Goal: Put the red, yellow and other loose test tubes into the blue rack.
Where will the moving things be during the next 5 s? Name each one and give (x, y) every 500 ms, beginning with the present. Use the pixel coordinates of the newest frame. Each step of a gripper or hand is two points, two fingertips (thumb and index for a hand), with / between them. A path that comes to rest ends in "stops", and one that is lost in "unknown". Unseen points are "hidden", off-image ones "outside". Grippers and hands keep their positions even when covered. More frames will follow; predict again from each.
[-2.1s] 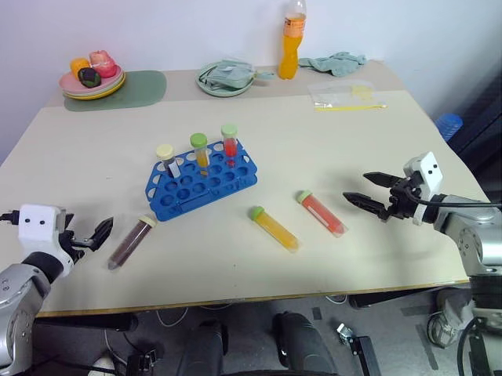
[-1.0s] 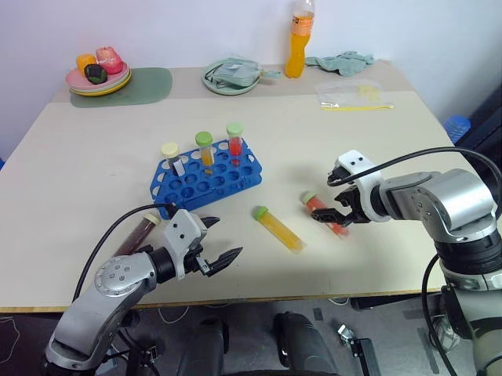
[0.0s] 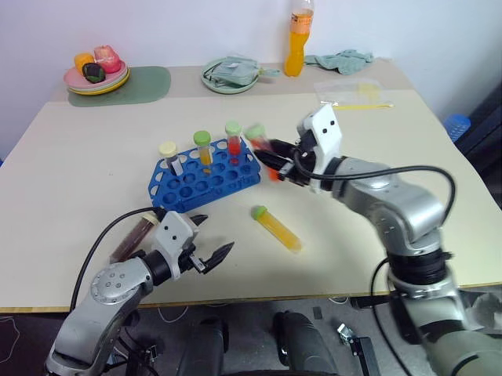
red test tube with green cap: (264, 154) (246, 140) (242, 146) (242, 147) (244, 152) (244, 162) (244, 162) (244, 162) (244, 162) hidden (244, 162)
yellow test tube with green cap: (277, 229) (277, 229) (277, 229) (277, 229) (277, 229) (277, 229) (277, 229) (254, 202) (222, 170) (190, 151) (202, 157)
left gripper: (209, 216)/(235, 242) (194, 206)/(222, 227) (191, 200)/(220, 222) (192, 201)/(222, 223) (191, 201)/(220, 224) (193, 200)/(223, 222) (191, 211)/(217, 236) (190, 215)/(216, 240) (187, 218)/(214, 241) (177, 215)/(206, 237) (177, 212)/(207, 235)
right gripper: (253, 152)/(266, 141) (235, 129)/(252, 126) (233, 138)/(248, 135) (233, 138)/(248, 136) (229, 145)/(250, 138) (265, 175)/(287, 155) (256, 238)/(272, 213) (243, 210)/(256, 190) (218, 178)/(230, 165) (182, 156)/(195, 145) (194, 162)/(206, 153)
human hand: outside outside outside outside outside outside outside (487, 137)/(482, 144) (471, 129)/(467, 135) (465, 124)/(461, 130) (462, 124)/(459, 130)

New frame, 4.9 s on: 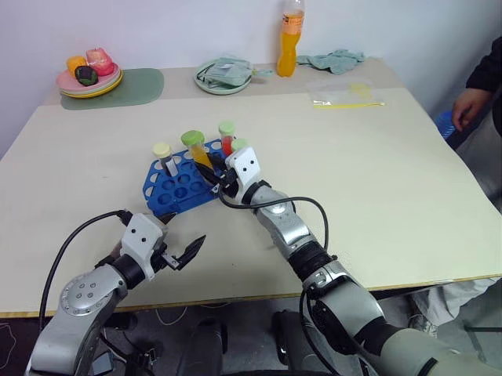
yellow test tube with green cap: (202, 157) (207, 164) (213, 172) stops
dark brown test tube with cream cap: (131, 241) (131, 241) (131, 241) (131, 241) (129, 241) (95, 194) (173, 161) (187, 169) (187, 173) (186, 178) (185, 182)
left gripper: (177, 212)/(206, 235) (165, 202)/(197, 223) (149, 189)/(184, 208) (132, 225)/(139, 230) (135, 231)/(146, 238) (91, 189)/(106, 193) (161, 154)/(181, 158) (176, 161)/(196, 162) (164, 163)/(191, 166) (149, 165)/(184, 169) (134, 167)/(176, 172)
right gripper: (194, 162)/(206, 153) (187, 161)/(206, 143) (180, 159)/(206, 130) (208, 216)/(217, 177) (202, 226)/(209, 184) (201, 225)/(207, 183) (227, 211)/(240, 181) (230, 216)/(244, 187) (236, 217)/(250, 187) (246, 218)/(258, 187) (255, 219)/(267, 187)
human hand: (464, 124)/(460, 131) (465, 126)/(462, 132) (469, 128)/(466, 134) (471, 128)/(468, 134) (470, 133)/(468, 139) (499, 161)/(495, 167) outside outside outside outside (456, 140)/(449, 142)

